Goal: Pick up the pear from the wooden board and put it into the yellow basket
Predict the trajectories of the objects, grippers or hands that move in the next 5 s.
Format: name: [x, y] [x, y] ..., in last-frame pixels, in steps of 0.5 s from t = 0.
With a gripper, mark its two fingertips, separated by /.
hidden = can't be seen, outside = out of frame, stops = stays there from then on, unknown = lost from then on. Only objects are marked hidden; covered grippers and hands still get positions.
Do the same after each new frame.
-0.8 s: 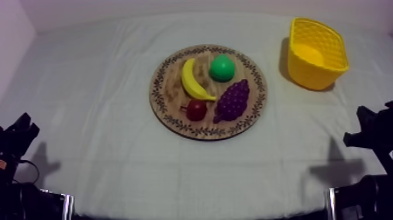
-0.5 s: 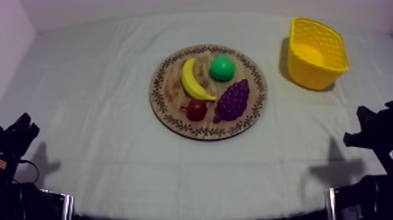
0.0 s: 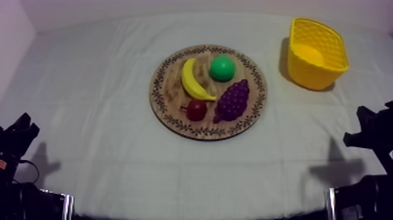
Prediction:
robot's right gripper: [361, 110]/[361, 110] [358, 113]/[358, 113] [366, 100]/[366, 100] [360, 17]/[360, 17] outside [254, 30]/[254, 30] [242, 46]/[242, 46] [237, 58]/[243, 55] [227, 66]/[258, 50] [221, 70]/[252, 54] [214, 73]/[243, 59]

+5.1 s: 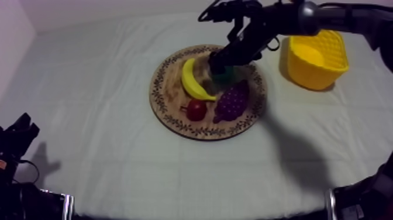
green pear: [223, 71] [225, 71] [230, 69] [261, 44] [299, 34] [323, 43] [321, 50] [319, 56] stops
robot's right gripper: [213, 73]/[242, 60] [211, 75]/[234, 65] [212, 78]/[234, 66] [248, 61]/[272, 47] [294, 43]/[318, 36] [310, 49]/[332, 46] [302, 54]/[325, 52] [309, 50]/[325, 49] [336, 55]/[337, 55] [356, 80]/[357, 80] [354, 113]/[355, 113]

